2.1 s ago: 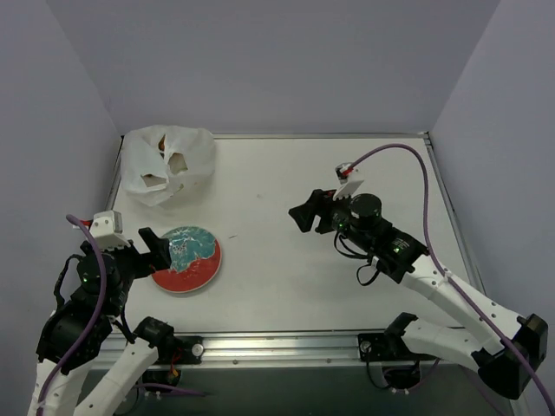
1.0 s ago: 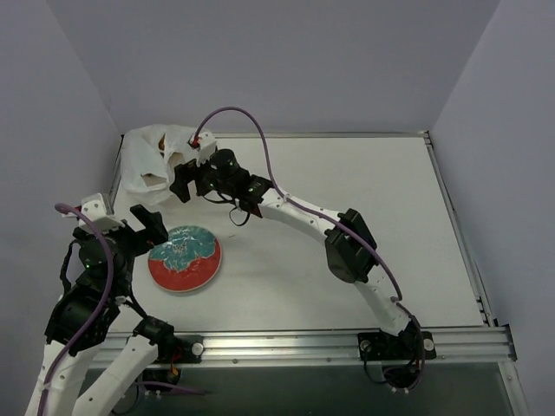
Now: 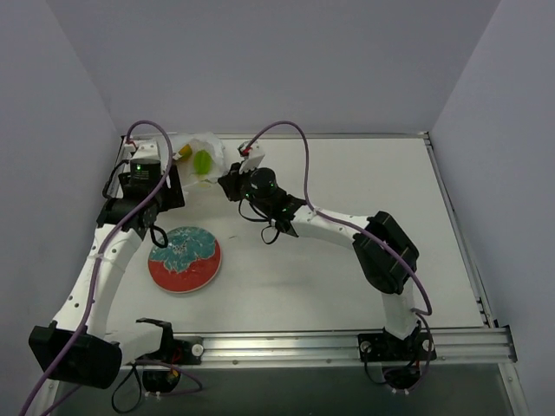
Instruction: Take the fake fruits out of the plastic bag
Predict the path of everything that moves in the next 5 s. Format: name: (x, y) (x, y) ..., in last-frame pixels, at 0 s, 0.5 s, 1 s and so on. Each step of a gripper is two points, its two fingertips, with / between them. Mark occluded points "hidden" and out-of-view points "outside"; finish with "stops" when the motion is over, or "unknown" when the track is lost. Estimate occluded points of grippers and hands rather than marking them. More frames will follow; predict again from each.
white plastic bag: (176, 165) (183, 165) (185, 166) (185, 168) (185, 170) (188, 172) (190, 177) (194, 185) stops
brown longan bunch with leaves: (171, 160) (177, 162) (178, 164) (176, 165) (174, 169) (174, 181) (175, 180) (180, 187) (186, 193) stops
green starfruit: (202, 162) (205, 164) (206, 165) (206, 167) (208, 171) (216, 182) (219, 185) (219, 188) hidden hidden hidden
yellow mango: (183, 153) (187, 157) (188, 158) (188, 158) (189, 161) (195, 172) (197, 171) (198, 172) hidden hidden hidden
robot's left gripper: (149, 198)/(176, 193) (159, 197)/(185, 196) (175, 202)/(197, 201) (178, 213)/(198, 212) (168, 176)/(168, 176) (153, 138)/(153, 138) (147, 112)/(147, 112) (157, 164)/(157, 164) (161, 177)/(161, 177) (145, 151)/(165, 140) (152, 201)/(172, 188)
robot's right gripper: (219, 179)/(219, 179) (226, 183)/(226, 183) (225, 183)/(225, 183) (225, 187)/(225, 187) (223, 193)/(223, 193) (221, 187)/(221, 187) (223, 177)/(223, 177) (244, 198)/(244, 198) (249, 204)/(250, 204) (230, 189)/(254, 182) (200, 192)/(223, 172)

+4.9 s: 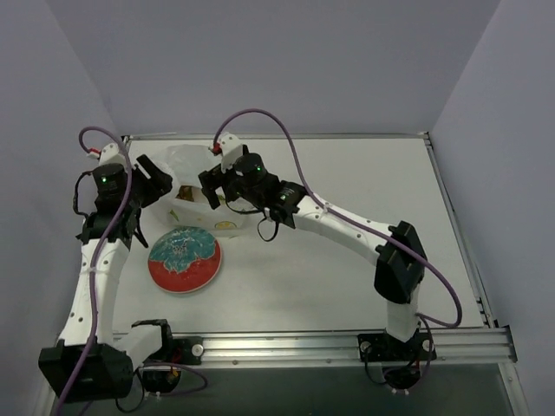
white plastic bag: (197, 187) (197, 186) (199, 175) (204, 178) (204, 175) (207, 179) (207, 180) (205, 177) (207, 191) (211, 184) (211, 187)
brown longan bunch with leaves: (186, 191) (185, 190) (181, 181) (186, 183) (185, 182) hidden (186, 180) (195, 188) (196, 196) hidden hidden
green starfruit: hidden hidden (219, 174) hidden (222, 178) (225, 181) (225, 179) (233, 194) hidden (235, 192) hidden
yellow mango: hidden hidden (197, 168) hidden hidden hidden hidden (212, 180) (218, 193) hidden hidden
robot's left gripper: (153, 185)/(168, 176) (159, 202)/(168, 195) (154, 195)/(154, 195) (156, 202)/(157, 201) (167, 203)/(179, 198) (179, 195)/(204, 190) (175, 182)/(176, 182) (155, 137)/(155, 137) (168, 151)/(168, 151) (178, 138)/(178, 138) (183, 144)/(183, 144)
robot's right gripper: (203, 189)/(227, 172) (211, 196)/(219, 186) (247, 155)/(247, 155) (257, 174)/(257, 174) (251, 163)/(251, 163) (249, 175)/(249, 175) (248, 170)/(248, 170) (244, 160)/(244, 160) (253, 171)/(253, 171) (257, 152)/(279, 148) (265, 130)/(298, 126)

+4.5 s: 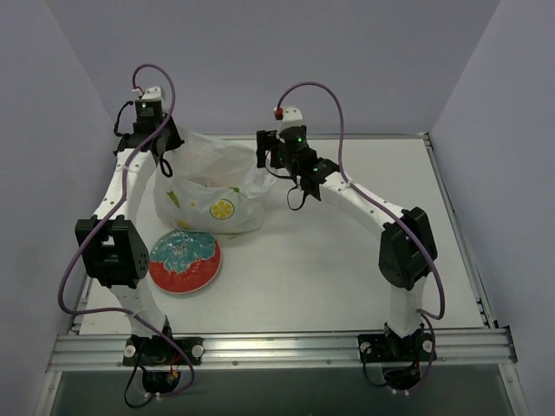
brown longan bunch with leaves: hidden hidden (199, 193) (198, 197) (199, 198) (201, 196) (204, 189) (210, 186) stops
yellow mango: hidden hidden hidden hidden hidden (220, 189) (223, 183) (225, 181) (224, 181) (222, 180) (219, 176)
robot's left gripper: (178, 135)/(178, 135) (183, 147)/(183, 147) (183, 153)/(183, 153) (169, 162)/(175, 160) (162, 209)/(185, 197) (186, 192)/(186, 192) (184, 194)/(184, 194) (194, 197)/(194, 197) (192, 198)/(192, 198) stops
robot's right gripper: (257, 150)/(281, 147) (263, 131)/(296, 127) (218, 177)/(221, 175) (201, 216)/(220, 204) (205, 225)/(222, 215) (219, 208)/(235, 201) (236, 194)/(246, 191) (226, 180)/(235, 180) (209, 182)/(230, 180) (221, 182)/(222, 182) (216, 165)/(218, 165)

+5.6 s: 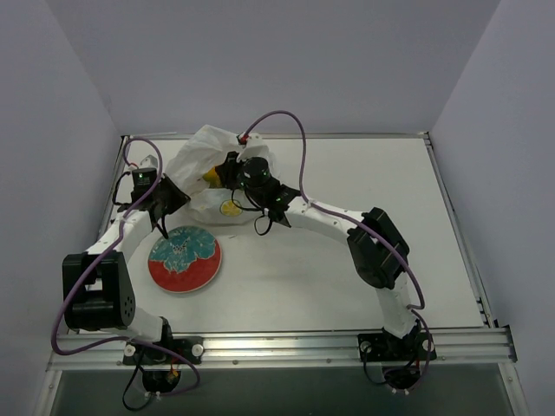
brown longan bunch with leaves: (211, 182) (208, 148) (204, 158) (203, 160) (209, 184) (196, 247) (184, 258) (182, 262) (178, 260) (177, 261) (171, 257)
robot's left gripper: (189, 195)/(189, 195) (195, 195)/(195, 195) (203, 194)/(203, 194) (202, 193)/(202, 193) (188, 185)/(188, 185) (175, 187)/(190, 174) (137, 170)/(157, 153) (134, 171)/(154, 154) (139, 179)/(159, 163) (146, 181)/(167, 166) (147, 164)/(170, 151)
robot's right gripper: (217, 167)/(220, 167) (201, 127)/(203, 127) (192, 123)/(194, 123) (194, 104)/(196, 104) (207, 134)/(209, 134) (191, 201)/(194, 200) (170, 230)/(172, 229) (173, 233)/(175, 232) (195, 253)/(215, 244) (192, 261)/(209, 251) (183, 263)/(195, 256)

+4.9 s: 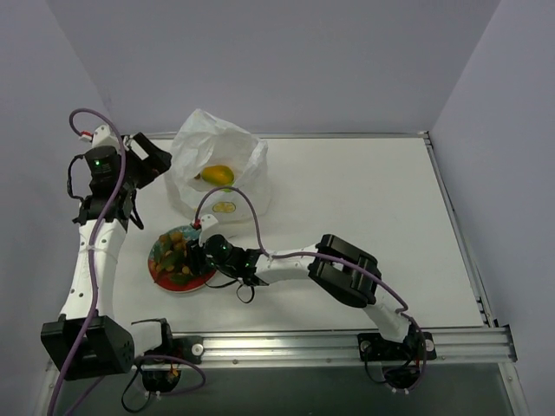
white plastic bag: (216, 166) (216, 166) (216, 166) (216, 170) (220, 179) (224, 191) (230, 197) (229, 193) (229, 192) stops
green starfruit: (227, 184) (227, 184) (227, 184) (227, 184) (230, 190) (231, 193) (234, 201) (234, 201) (233, 201) (233, 204) (237, 205)
yellow mango: (217, 175) (217, 175) (217, 175) (217, 175) (219, 176) (223, 177) (231, 182) stops
robot's left gripper: (147, 167)/(169, 154) (169, 150)/(196, 141) (183, 156)/(205, 153) (193, 163)/(193, 163) (197, 165)/(197, 165) (200, 167)/(200, 167) (204, 178)/(204, 178) (205, 175)/(205, 175) stops
robot's right gripper: (186, 261)/(194, 256) (179, 260)/(202, 243) (201, 213)/(201, 213) (224, 151)/(234, 149) (261, 174)/(269, 173) (286, 232)/(286, 232) (270, 230)/(285, 227) (255, 203)/(255, 203) (241, 202)/(244, 202) (236, 183)/(253, 192) (232, 189)/(252, 199)

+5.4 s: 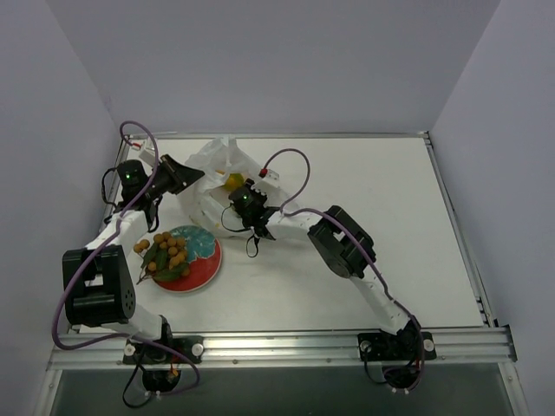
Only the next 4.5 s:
white plastic bag: (233, 191) (234, 188) (235, 188) (235, 189) (235, 189) (235, 189) (234, 190) (239, 185) (243, 188) (247, 188)
green starfruit: (240, 206) (244, 190) (230, 210) (205, 247) (197, 254) stops
robot's right gripper: (240, 193)/(245, 195) (239, 174)/(245, 176) (225, 198)/(231, 198) (198, 245)/(204, 243) (179, 240)/(202, 232) (227, 186)/(230, 186) (224, 183)/(243, 182) (218, 176)/(243, 175) (223, 176)/(230, 176) (236, 185)/(245, 185)

